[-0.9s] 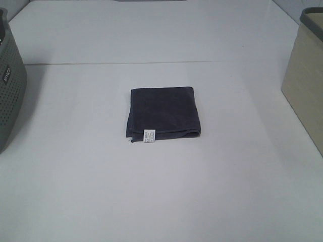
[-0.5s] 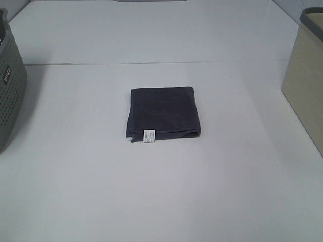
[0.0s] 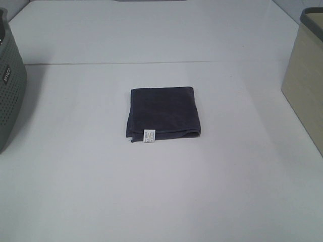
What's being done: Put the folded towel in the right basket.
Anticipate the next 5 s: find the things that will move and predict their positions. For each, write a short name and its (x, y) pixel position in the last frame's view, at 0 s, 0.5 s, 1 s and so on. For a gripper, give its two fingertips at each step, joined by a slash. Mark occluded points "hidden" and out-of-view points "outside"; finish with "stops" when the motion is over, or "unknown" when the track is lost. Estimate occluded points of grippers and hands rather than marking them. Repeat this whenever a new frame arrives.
black robot gripper: outside outside outside outside outside outside outside (260, 24)/(298, 44) (209, 67)/(239, 81) (184, 95)/(209, 106) (184, 99)/(205, 108)

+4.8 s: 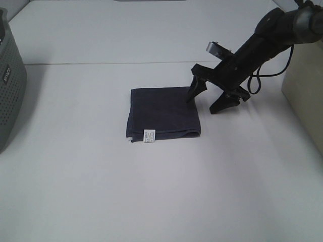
dark folded towel: (164, 113) (163, 109) (163, 105) (197, 59) (239, 3) hidden hidden hidden hidden hidden hidden
black robot gripper: (187, 101)/(211, 112) (180, 95)/(196, 101) (173, 88)/(181, 89) outside outside outside outside outside outside outside outside

